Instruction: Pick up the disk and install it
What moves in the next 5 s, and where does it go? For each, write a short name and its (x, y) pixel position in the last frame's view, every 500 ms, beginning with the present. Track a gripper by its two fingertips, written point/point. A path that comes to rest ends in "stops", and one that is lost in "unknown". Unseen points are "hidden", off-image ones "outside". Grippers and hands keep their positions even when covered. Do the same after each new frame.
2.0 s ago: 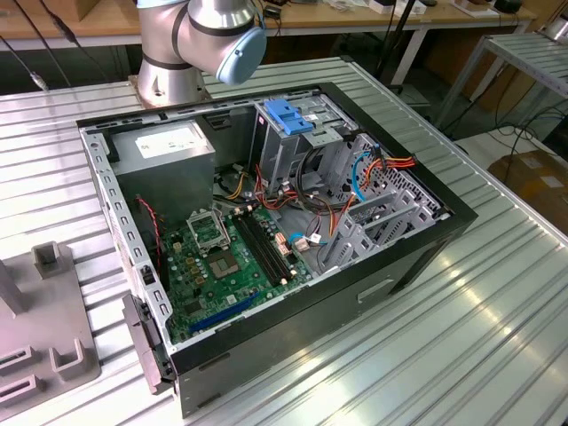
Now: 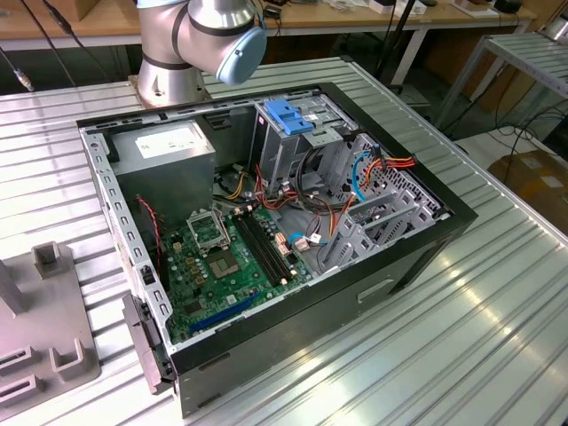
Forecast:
hard drive in blue caddy: hidden hidden hidden hidden hidden hidden hidden (3, 146) (4, 142) (6, 137) (9, 130)

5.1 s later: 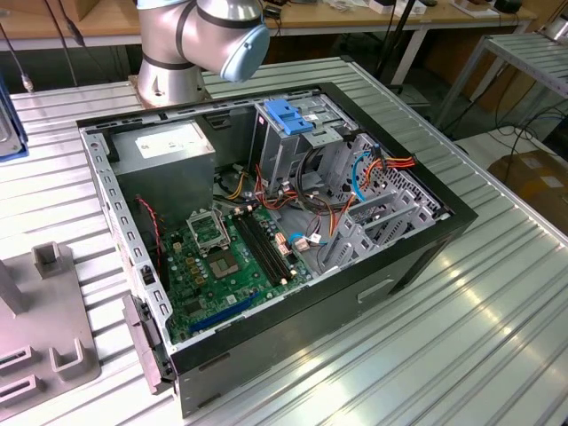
hard drive in blue caddy: (10, 128) (14, 111) (18, 99) (22, 91) (29, 86) (35, 83) (40, 81) (45, 80) (50, 79) (55, 78) (59, 77)
gripper: outside outside outside outside outside outside outside outside outside outside (7, 41)/(11, 58)

